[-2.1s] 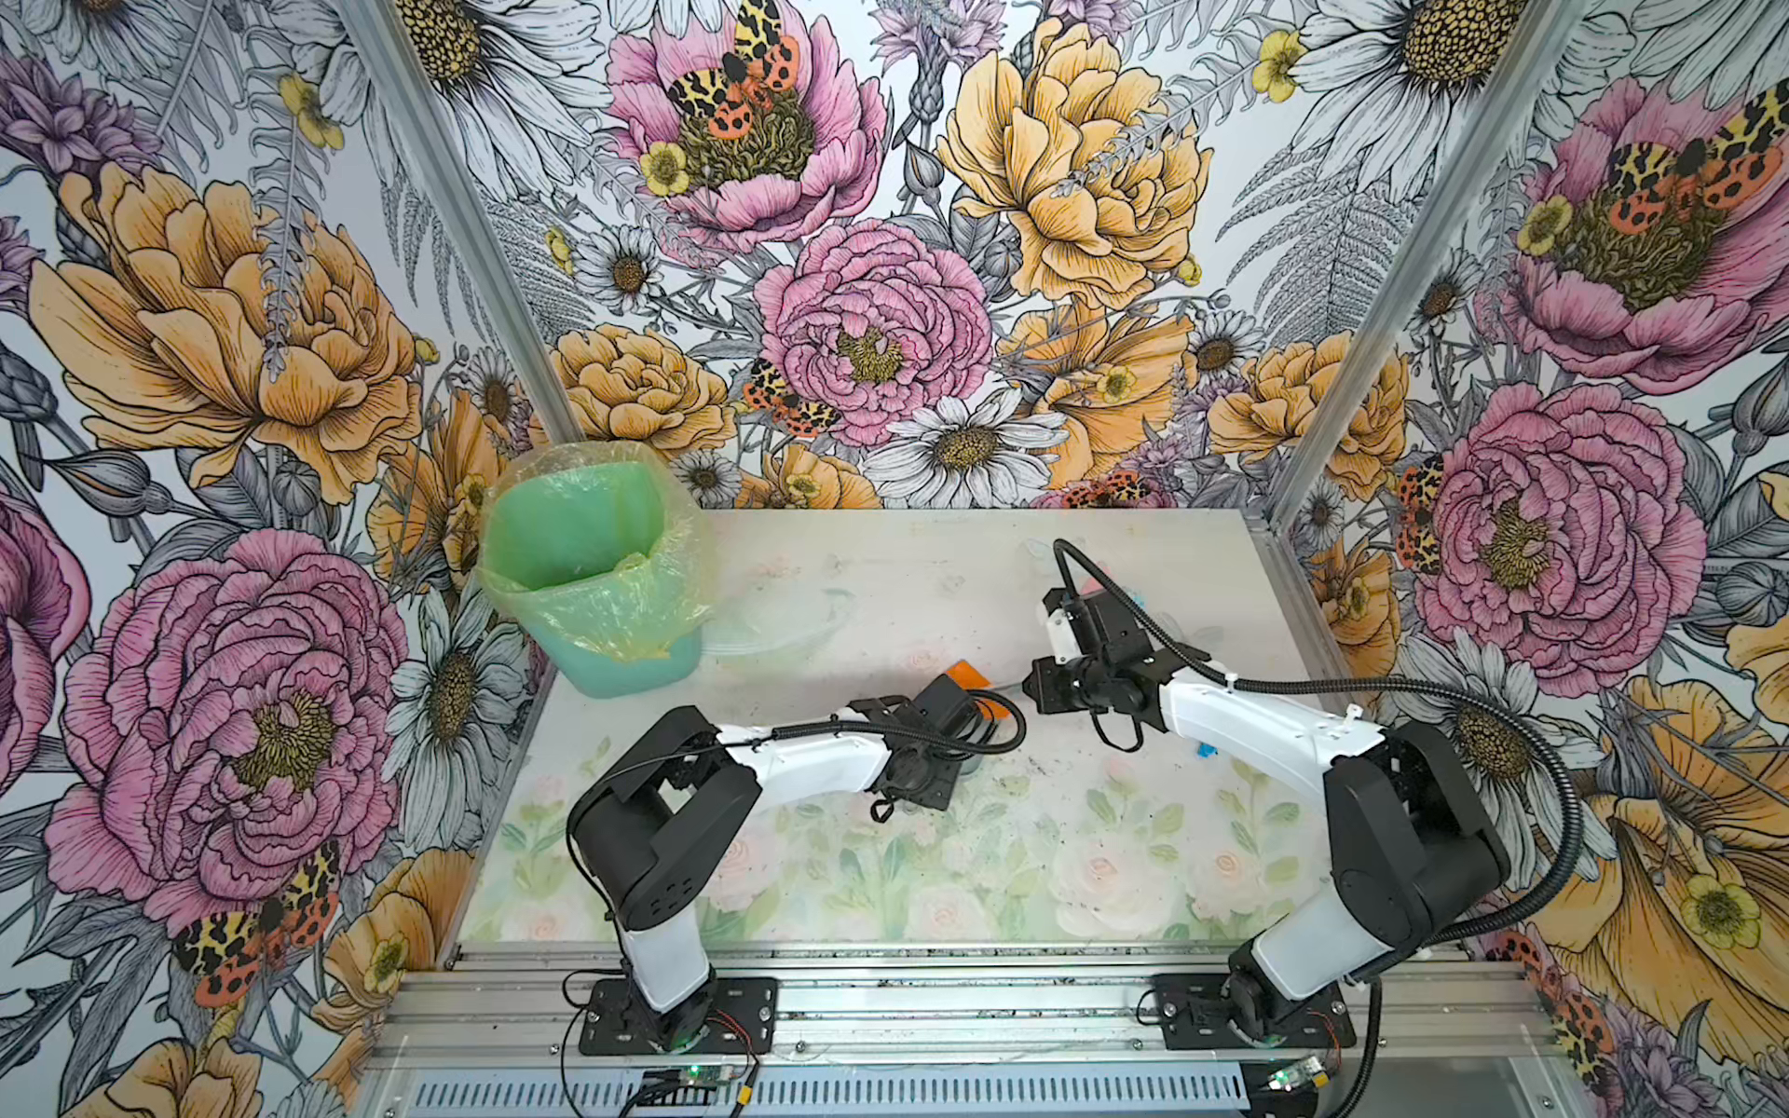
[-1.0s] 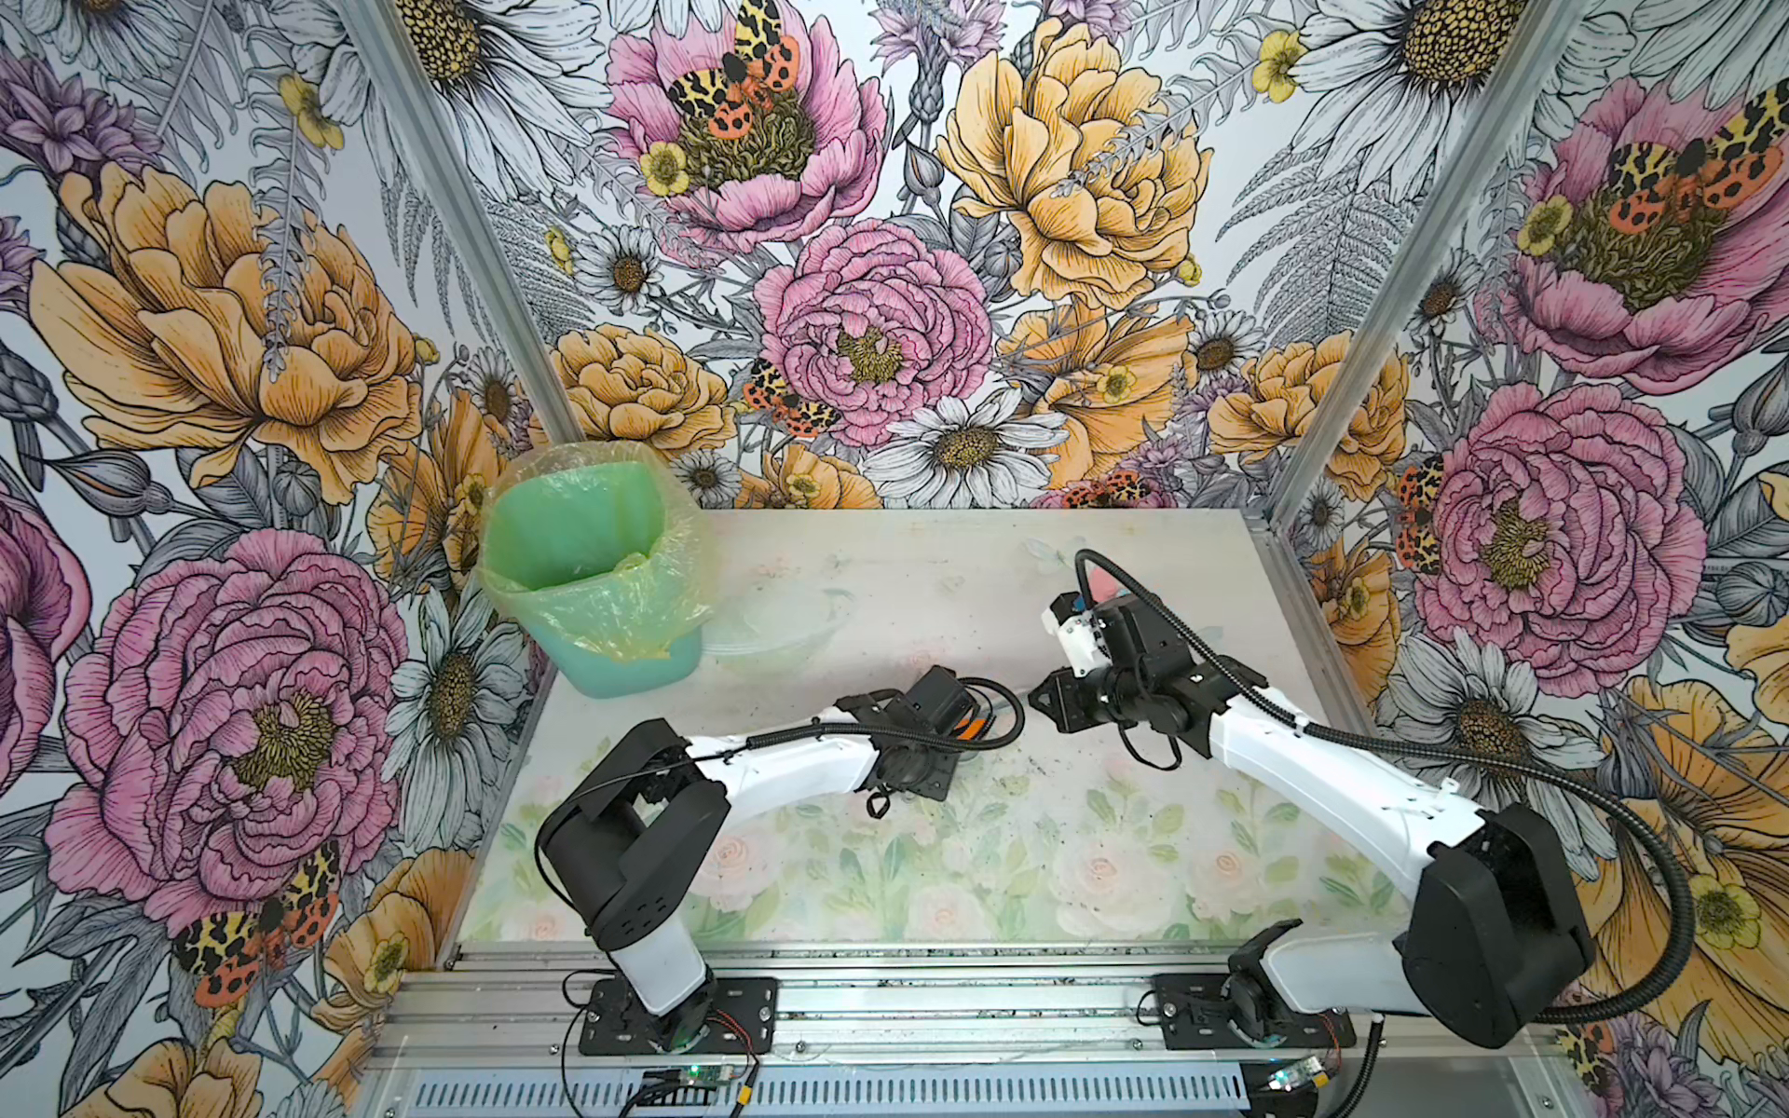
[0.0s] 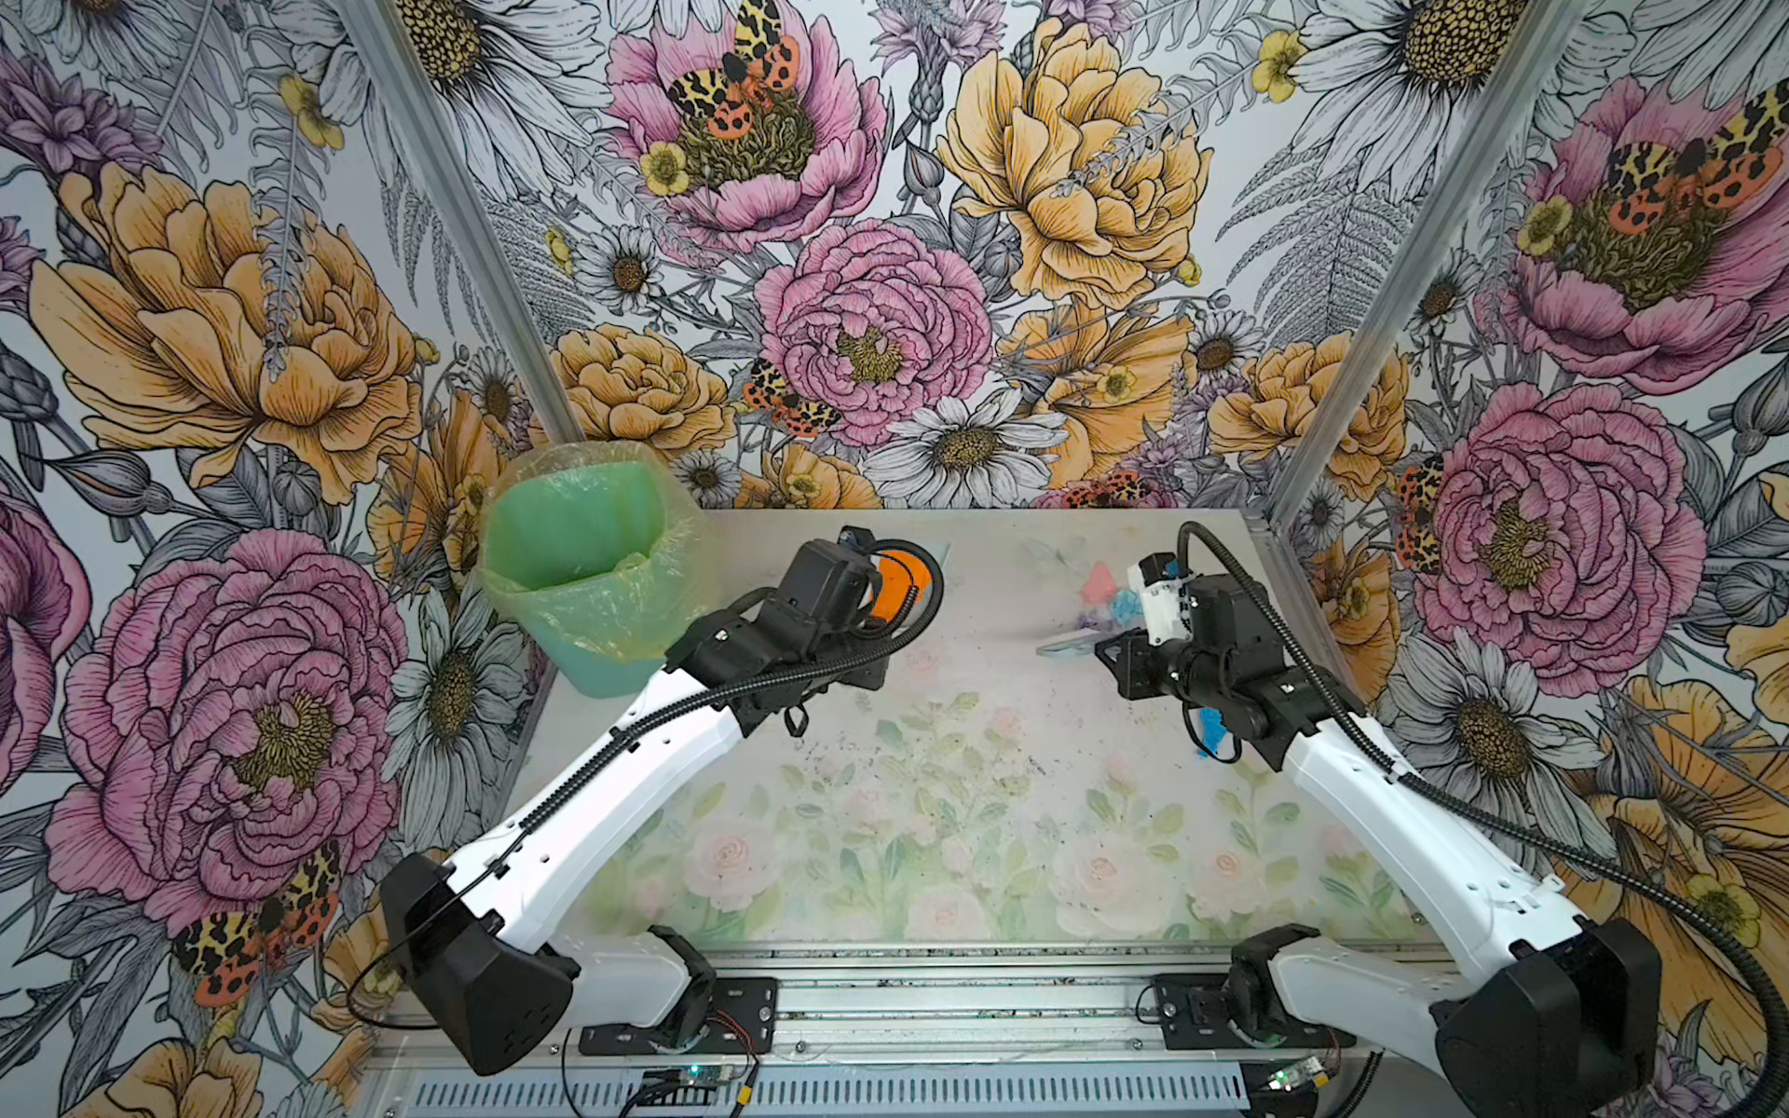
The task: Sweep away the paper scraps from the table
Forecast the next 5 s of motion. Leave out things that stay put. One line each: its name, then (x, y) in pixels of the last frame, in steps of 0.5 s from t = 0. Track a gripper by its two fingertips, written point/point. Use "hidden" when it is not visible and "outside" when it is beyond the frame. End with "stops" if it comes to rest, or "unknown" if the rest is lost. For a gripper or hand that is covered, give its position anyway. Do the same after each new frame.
orange paper scrap: (892, 584) (786, 514) (710, 490) (653, 475) (637, 462) (632, 450) (620, 442) (603, 452) (596, 463) (632, 525) hidden
pale blue dustpan: (881, 593) (783, 520) (709, 500) (651, 484) (637, 471) (633, 463) (624, 459) (612, 459) (597, 452) (588, 444) (596, 437)
small grey brush: (1082, 640) (1073, 632) (1064, 641) (1051, 654) (1039, 643) (1034, 643) (1034, 643) (1032, 646) (1032, 646) (1035, 650) (1049, 650)
robot's left gripper: (864, 637)/(879, 641) (778, 579)/(795, 578) (708, 553)/(724, 549) (655, 543)/(667, 535) (656, 524)/(667, 515) (661, 505)/(670, 496) (651, 500)/(658, 490) (641, 510)/(643, 499) (631, 491)/(629, 479) (629, 486)/(623, 474) (623, 476)/(616, 465)
robot's right gripper: (1101, 648)/(1112, 648) (1094, 637)/(1105, 636) (1086, 643)/(1096, 643) (1066, 647)/(1076, 647) (1051, 641)/(1061, 641) stops

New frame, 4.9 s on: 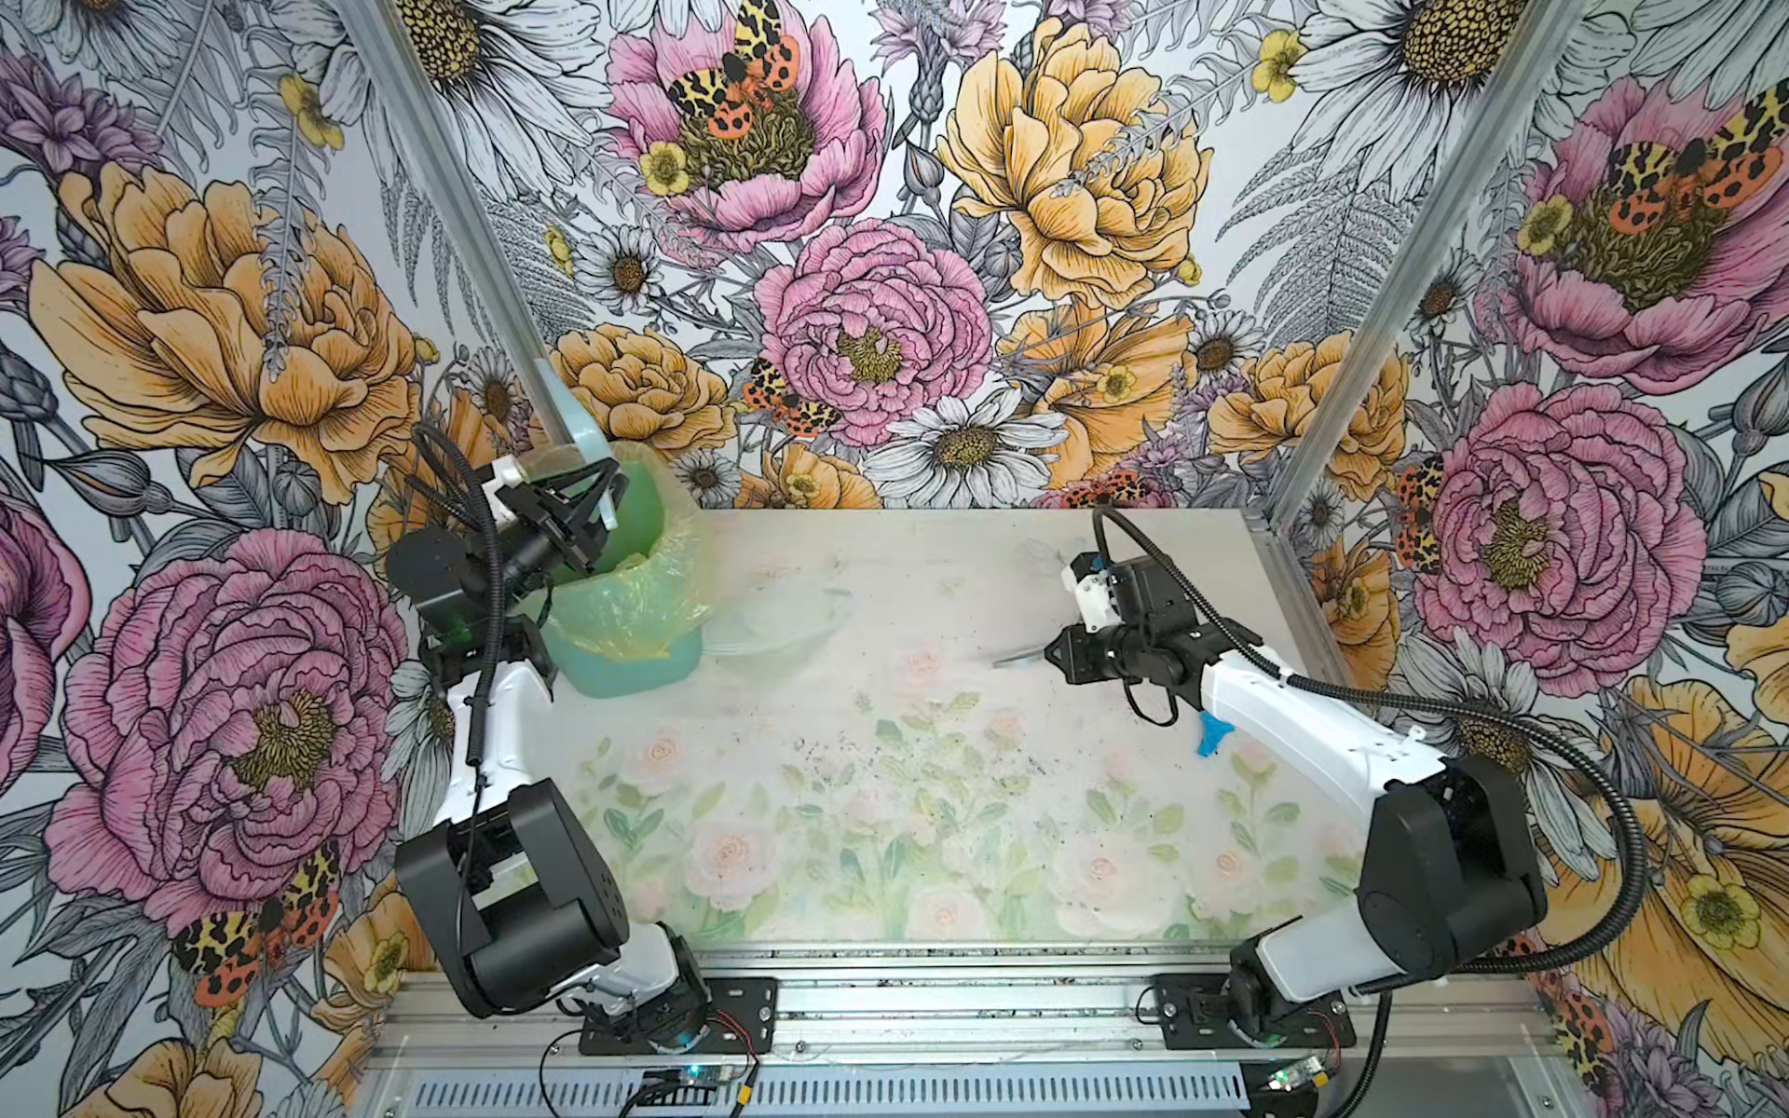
pink paper scrap: hidden hidden (1099, 584) (1099, 584) (1099, 584) (1099, 584) (1099, 584) (1099, 584) (1099, 584) (1074, 606) (1049, 631)
purple paper scrap: hidden hidden (1093, 623) (1093, 623) (1093, 623) (1090, 626) (1052, 639) (1032, 646) (1032, 646) (1032, 646) (1017, 653)
light blue paper scrap: hidden hidden (1127, 604) (1127, 604) (1125, 605) (1116, 614) (1082, 634) (1065, 643) (1065, 643) (1063, 648) (1067, 661)
pale blue dustpan: (579, 433) (668, 451) (757, 470) (869, 564) (949, 642) (979, 690) (995, 708) (998, 708) stops
small grey brush: (1037, 657) (1099, 625) (1160, 593) (1155, 584) (1147, 588) (1134, 610) (1110, 623) (1114, 593) (1117, 579) (1094, 610) (1090, 632)
robot's left gripper: (623, 477)/(616, 465) (674, 482)/(669, 471) (780, 523)/(790, 517) (876, 631)/(891, 632) (912, 686)/(926, 690) (935, 741)/(948, 746) (954, 759)/(966, 765) stops
robot's right gripper: (1049, 653)/(1059, 652) (1064, 643)/(1075, 642) (1182, 571)/(1194, 575) (1193, 561)/(1204, 566) (1166, 577)/(1176, 582) (1153, 614)/(1163, 618) (1107, 630)/(1117, 634) (1137, 556)/(1148, 561) (1128, 579)/(1138, 583) (1107, 610)/(1117, 614) (1095, 628)/(1106, 632)

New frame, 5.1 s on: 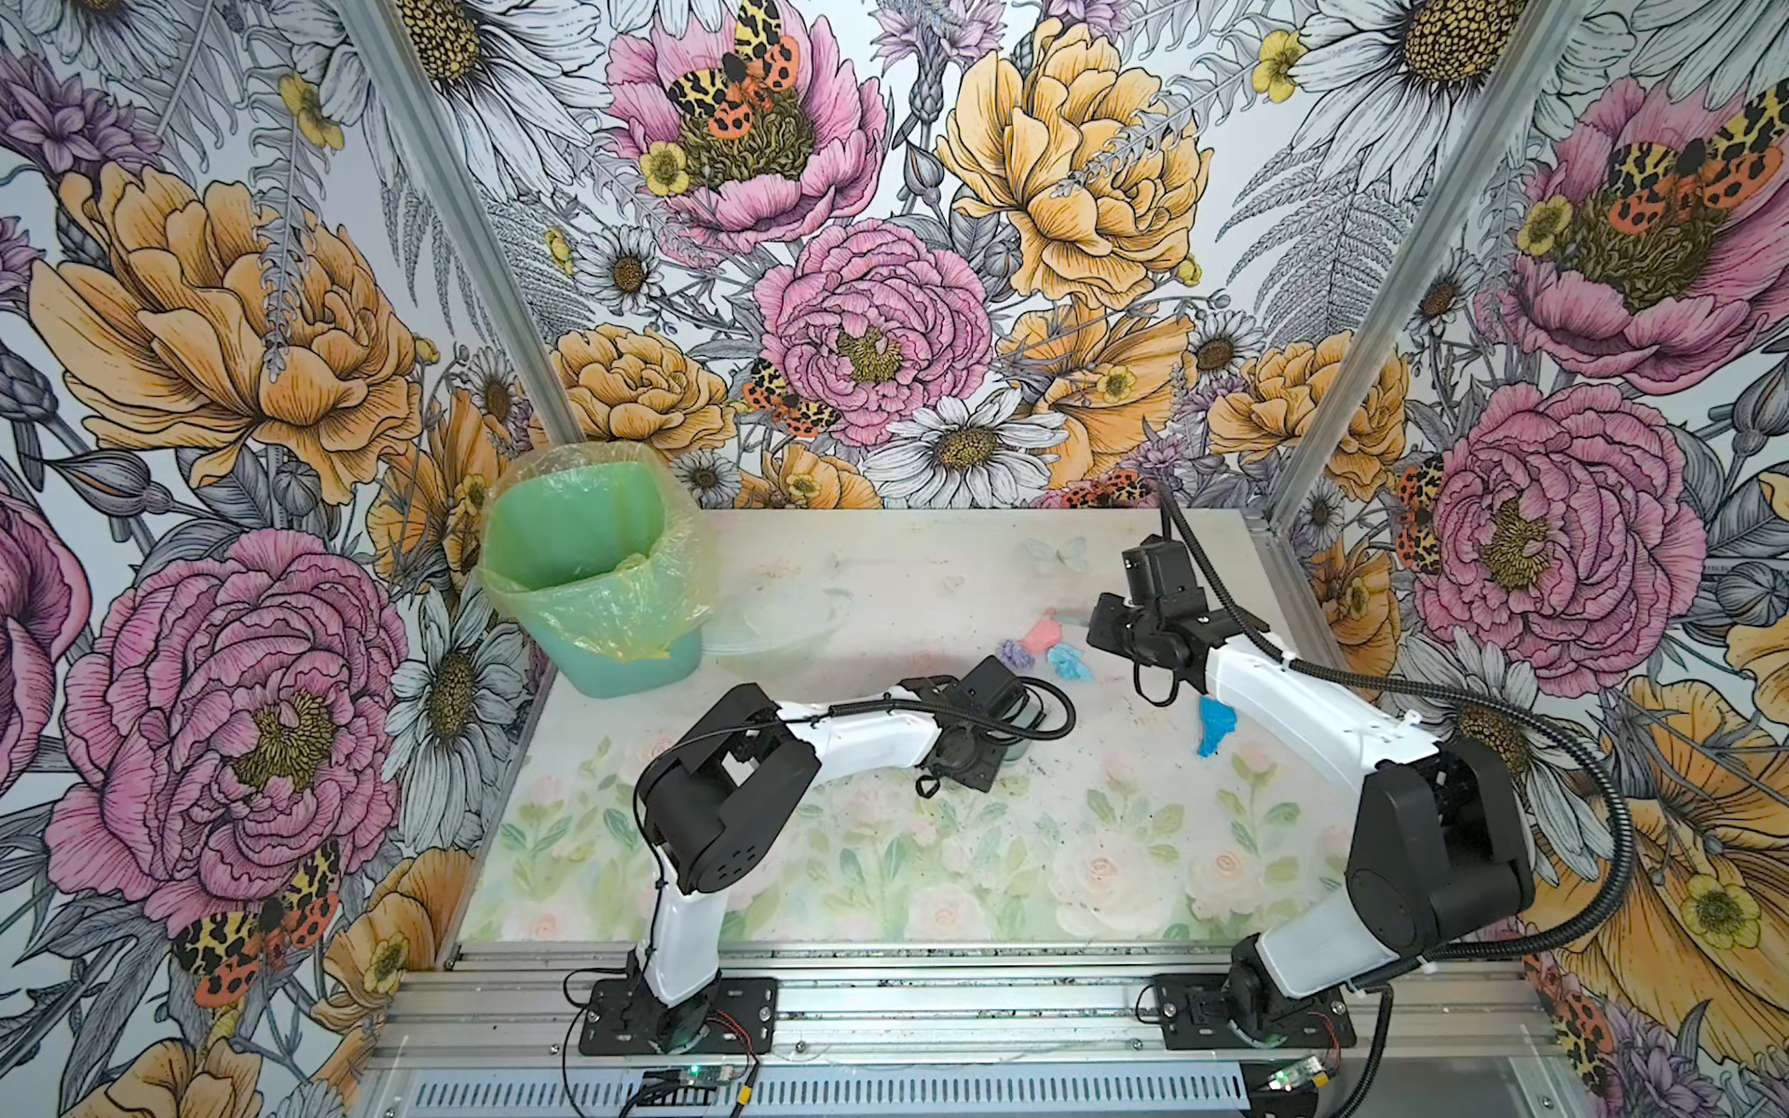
pink paper scrap: (1045, 634) (1045, 634) (1030, 655) (1021, 683) hidden (1015, 724) (1018, 730) (1028, 730) (1041, 740) (1045, 747) (1043, 755)
light blue paper scrap: (1068, 662) (1068, 662) (1068, 665) hidden hidden (1076, 665) (1076, 665) (1076, 665) (1076, 665) (1058, 675) (1037, 688)
small grey brush: (1090, 634) (1081, 615) (1053, 638) (1041, 669) (1035, 684) (1046, 697) (1073, 674) (1105, 632) (1115, 642) (1098, 672) (1082, 689)
robot's right gripper: (1102, 623)/(1113, 627) (1102, 593)/(1112, 596) (1051, 631)/(1061, 633) (1039, 664)/(1049, 665) (1032, 679)/(1042, 681) (1043, 711)/(1053, 713) (1084, 677)/(1094, 680) (1132, 624)/(1143, 627) (1139, 639)/(1151, 642) (1114, 670)/(1125, 673) (1112, 682)/(1123, 683)

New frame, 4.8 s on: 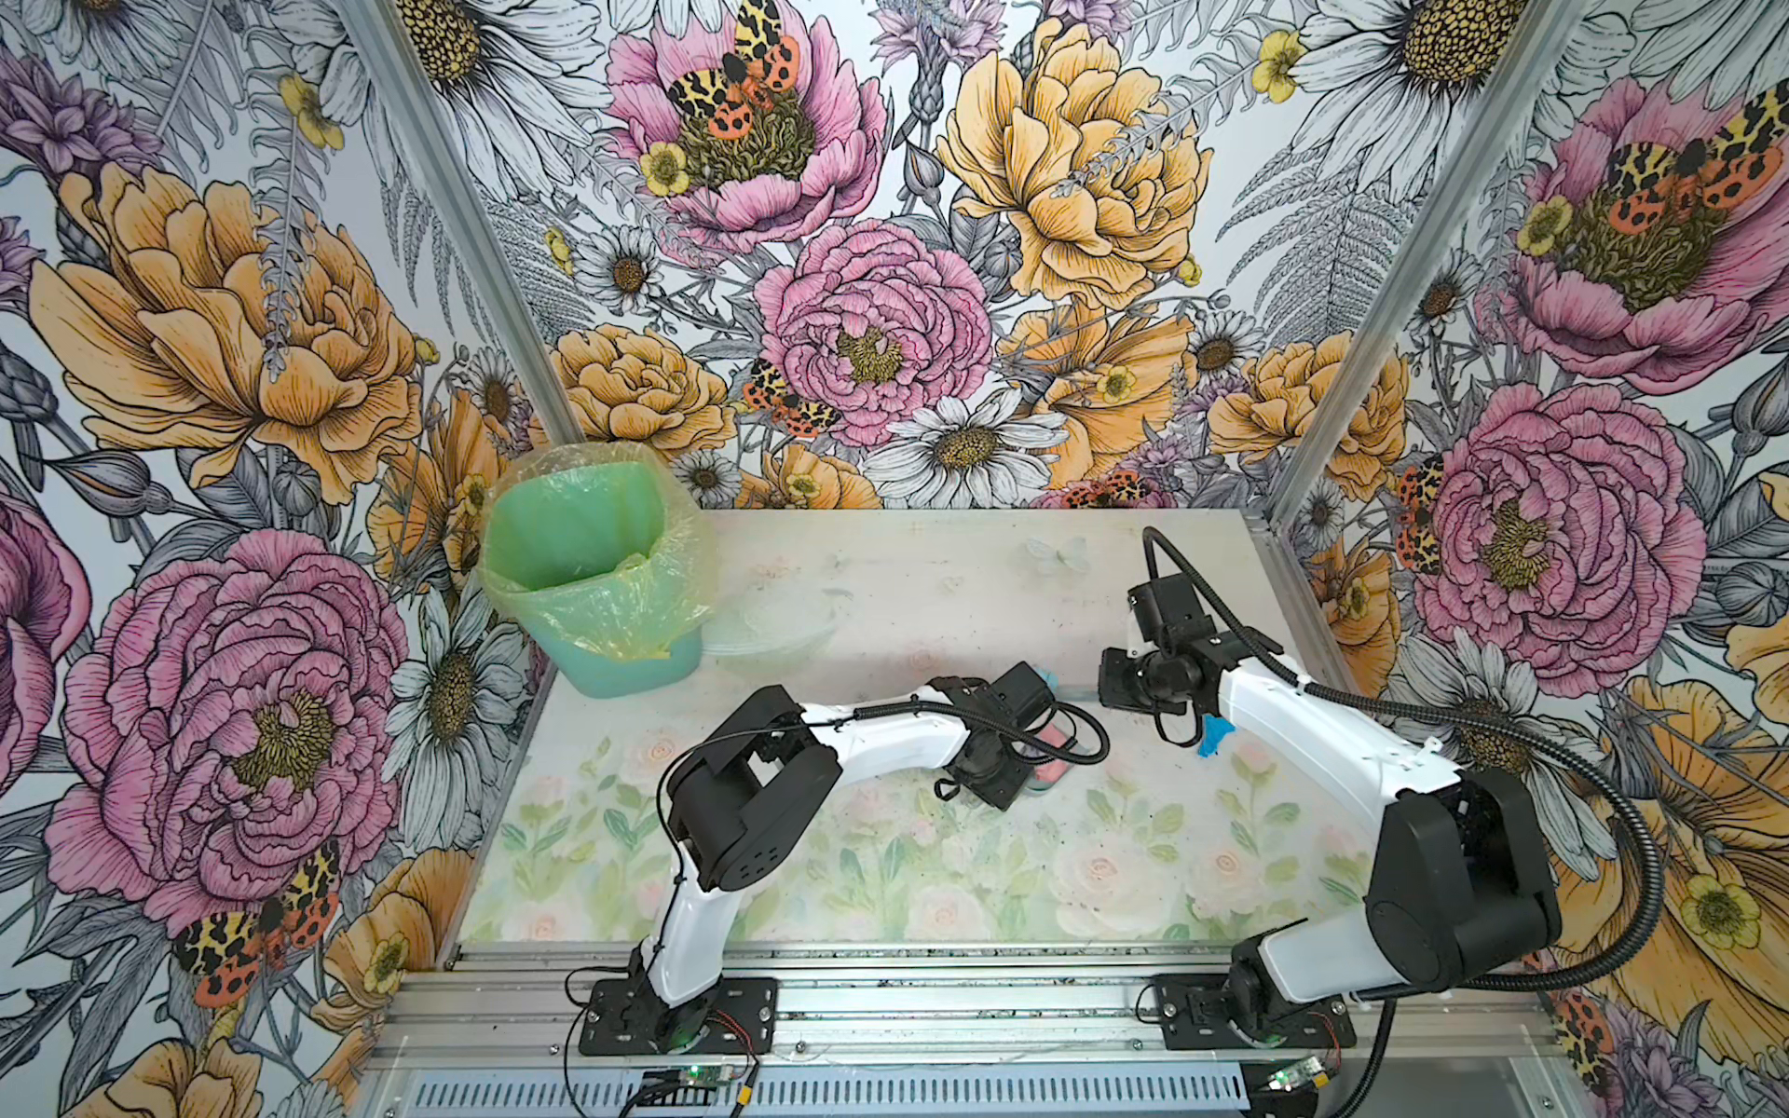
pink paper scrap: (1043, 755) (1043, 756) (1043, 757) (1042, 764) (1039, 759) (1021, 726) (981, 670) (880, 577) (769, 496) (689, 457) (659, 449)
light blue paper scrap: (1037, 688) hidden hidden hidden (1038, 721) (1016, 693) (971, 636) (865, 550) (746, 473) (659, 443) (628, 449)
pale blue dustpan: (1037, 738) (1037, 738) (1037, 738) (1037, 738) (1035, 733) (1013, 704) (968, 648) (862, 566) (747, 494) (666, 463) (642, 463)
small grey brush: (1084, 690) (1077, 687) (1069, 683) (1069, 699) (1078, 685) (1105, 651) (1134, 636) (1129, 641) (1123, 649) stops
robot's left gripper: (993, 783)/(1005, 792) (993, 783)/(1005, 792) (993, 783)/(1005, 791) (992, 782)/(1004, 790) (990, 774)/(1002, 783) (984, 742)/(996, 749) (937, 694)/(950, 701) (849, 613)/(863, 617) (730, 546)/(746, 546) (674, 521)/(687, 516) (661, 510)/(672, 501)
robot's right gripper: (1106, 688)/(1117, 690) (1110, 619)/(1122, 620) (1088, 667)/(1098, 667) (1083, 696)/(1094, 695) (1101, 682)/(1112, 683) (1125, 644)/(1137, 646) (1156, 634)/(1167, 637) (1149, 643)/(1160, 646) (1146, 652)/(1157, 655) stops

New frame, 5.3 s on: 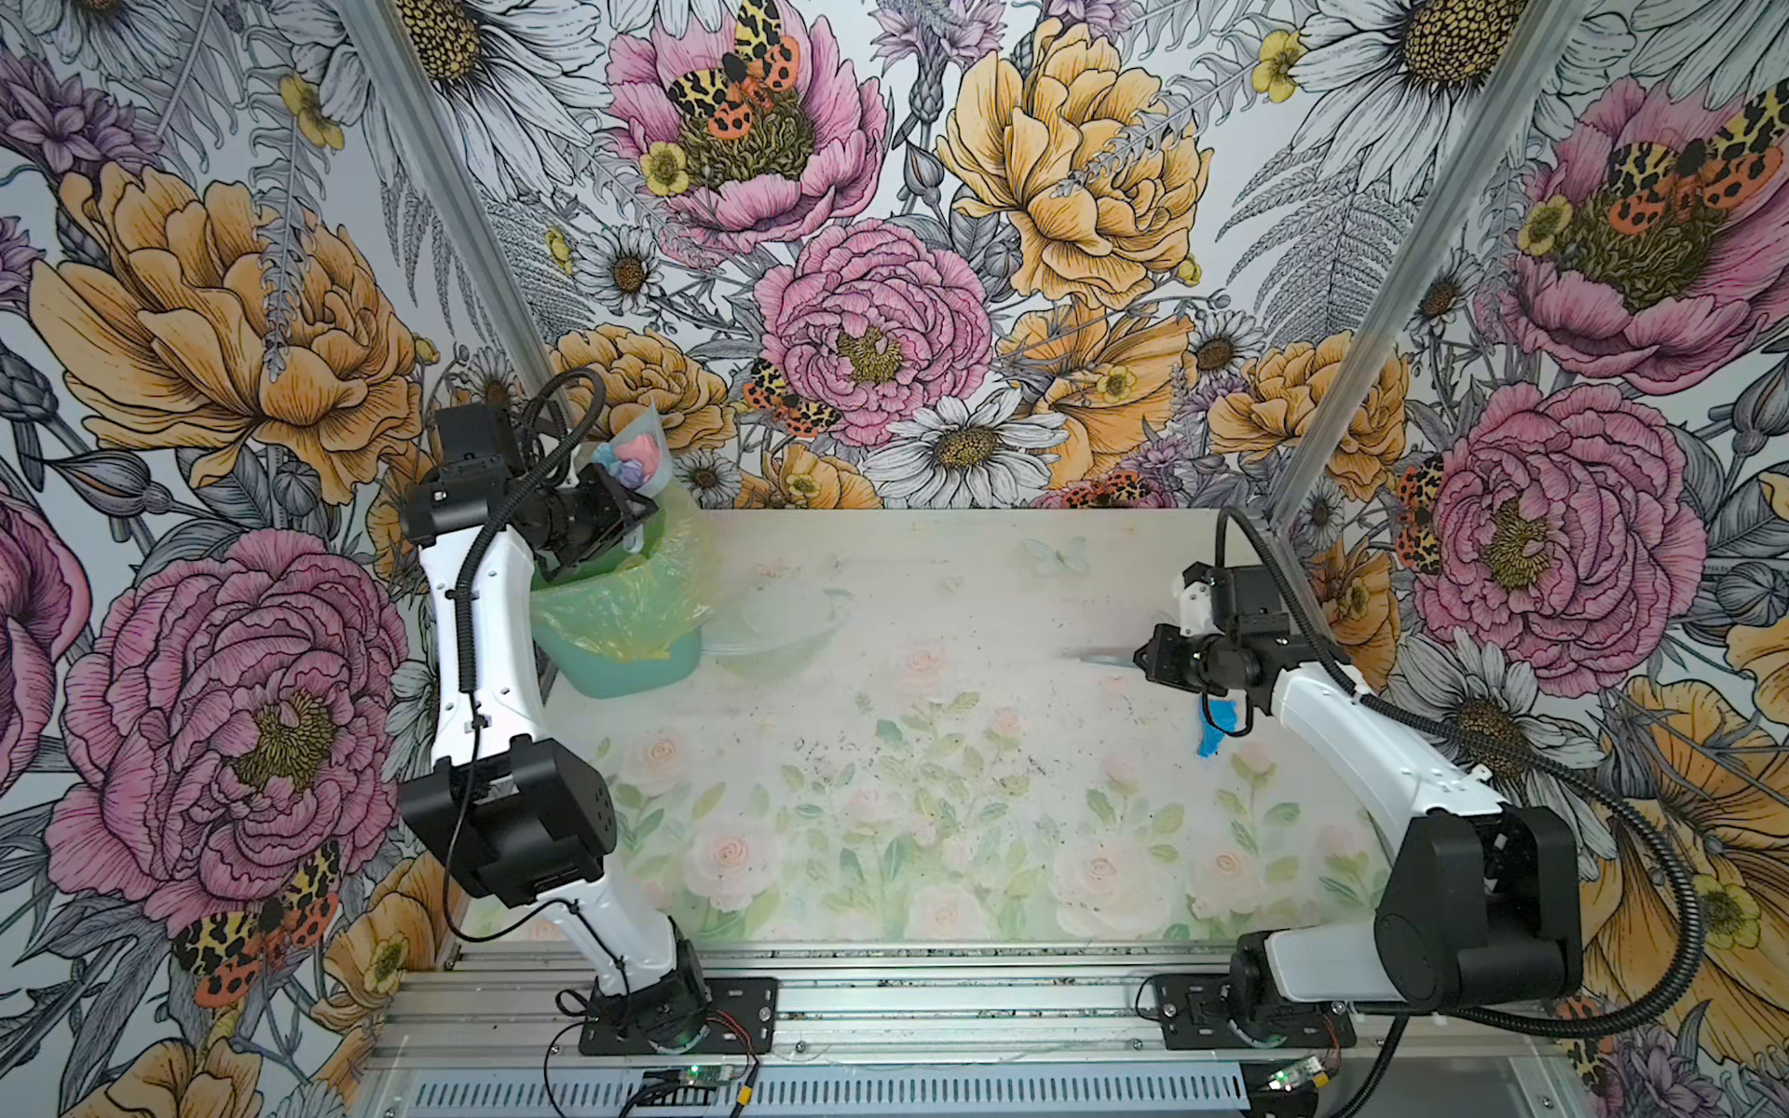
pink paper scrap: (640, 453) (626, 456) (601, 444) hidden hidden hidden hidden hidden hidden hidden hidden
purple paper scrap: (629, 475) (618, 481) (598, 472) (607, 520) hidden hidden hidden hidden hidden hidden hidden
pale blue dustpan: (629, 467) (621, 470) (604, 464) (593, 444) (587, 439) (576, 428) (574, 424) (586, 434) (617, 464) (724, 476) (888, 556)
small grey brush: (1118, 657) (1118, 657) (1118, 657) (1118, 657) (1118, 657) (1118, 657) (1118, 657) (1130, 651) (1160, 637) (1239, 648) (1236, 696)
robot's left gripper: (644, 517)/(654, 507) (643, 521)/(650, 510) (631, 505)/(632, 493) (622, 488)/(620, 476) (619, 482)/(617, 470) (618, 467)/(612, 455) (616, 462)/(609, 452) (619, 465)/(611, 455) (644, 494)/(644, 482) (738, 528)/(747, 520) (888, 603)/(900, 602)
robot's right gripper: (1138, 658)/(1149, 661) (1138, 658)/(1149, 660) (1138, 657)/(1148, 659) (1137, 657)/(1148, 660) (1137, 657)/(1148, 660) (1138, 657)/(1149, 660) (1138, 657)/(1149, 660) (1138, 657)/(1149, 660) (1169, 642)/(1180, 645) (1279, 650)/(1291, 657) (1267, 702)/(1279, 710)

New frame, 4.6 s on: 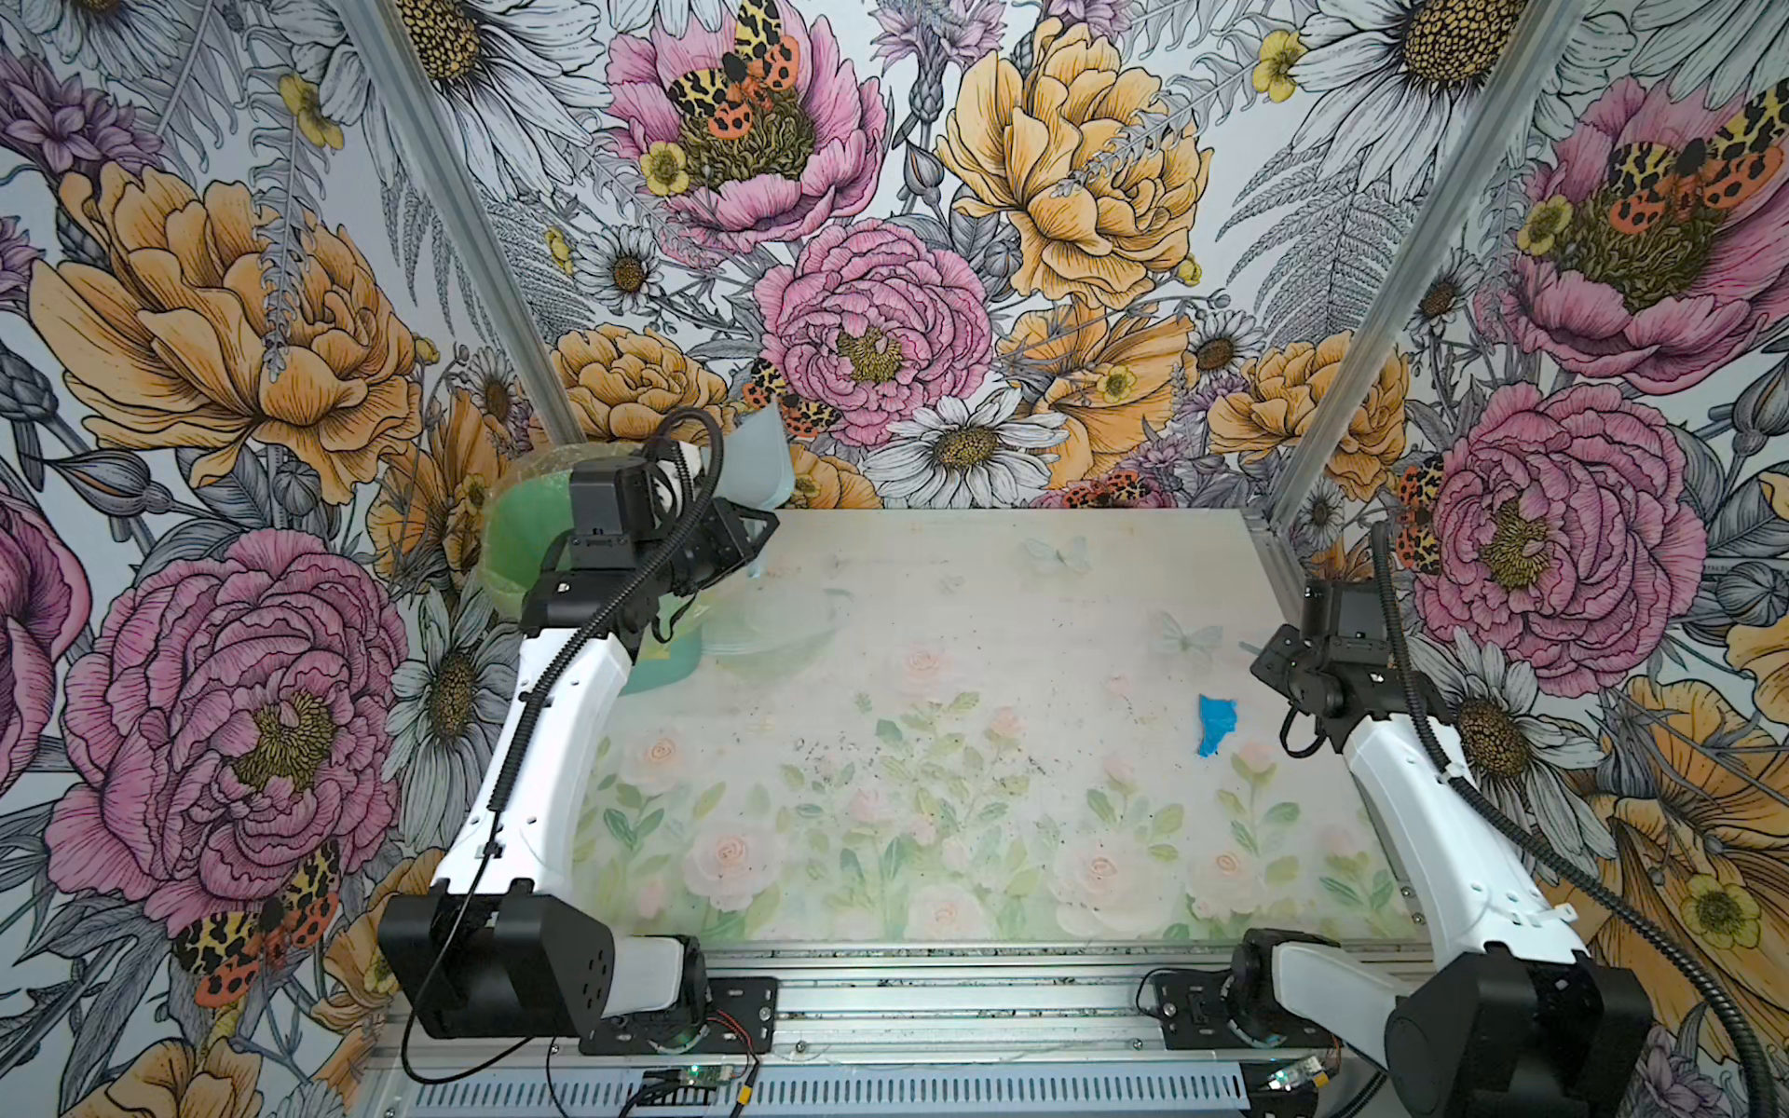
bright blue paper scrap: (1216, 724) (1216, 724) (1164, 693) (1088, 649) (1054, 634) (1051, 635) (1030, 640) (995, 664) (971, 685) (962, 693) (962, 674)
pale blue dustpan: (749, 478) (922, 576) (944, 636) (944, 682) (944, 708) (952, 721) (961, 721) (966, 719) (967, 717) (966, 714) (960, 695)
small grey brush: (1258, 651) (1230, 707) (1167, 700) (1095, 652) (1085, 612) (1108, 594) (1071, 625) (1042, 651) (1026, 679) (1025, 698) (1062, 679)
robot's left gripper: (765, 528)/(775, 521) (902, 627)/(914, 627) (920, 676)/(932, 677) (913, 728)/(926, 731) (906, 765)/(919, 768) (917, 767)/(929, 771) (924, 762)/(937, 766) (929, 762)/(941, 766) (930, 760)/(943, 764) (929, 757)/(941, 761) (925, 743)/(938, 748)
robot's right gripper: (1289, 662)/(1301, 669) (1257, 712)/(1269, 720) (1194, 720)/(1206, 727) (1095, 640)/(1106, 644) (1090, 614)/(1100, 618) (1126, 594)/(1137, 598) (1089, 620)/(1100, 623) (1050, 645)/(1061, 647) (1031, 682)/(1042, 683) (1039, 698)/(1050, 699) (1076, 674)/(1087, 674)

